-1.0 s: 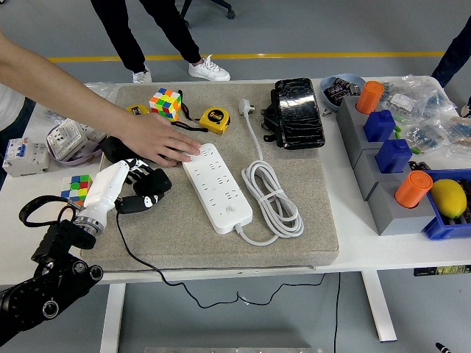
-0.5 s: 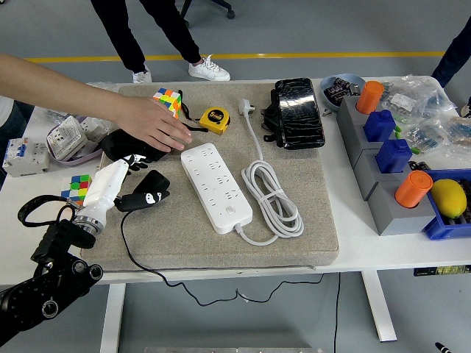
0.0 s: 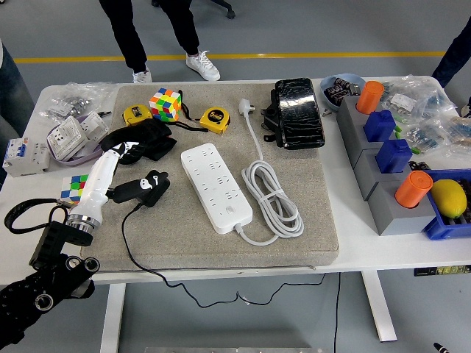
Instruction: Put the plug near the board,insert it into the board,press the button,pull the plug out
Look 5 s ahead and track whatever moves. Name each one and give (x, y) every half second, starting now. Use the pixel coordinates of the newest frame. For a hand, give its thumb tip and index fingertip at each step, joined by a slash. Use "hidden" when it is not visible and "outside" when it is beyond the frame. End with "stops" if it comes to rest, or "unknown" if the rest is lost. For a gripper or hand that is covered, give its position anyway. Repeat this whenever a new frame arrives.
left robot hand: (166, 175)/(138, 144) (132, 144)/(112, 127) (119, 129)/(103, 117) (113, 120)/(100, 111) (105, 120)/(93, 113) (107, 121)/(96, 115) (106, 122)/(96, 115) (105, 121)/(94, 115) (104, 119)/(94, 113) stops

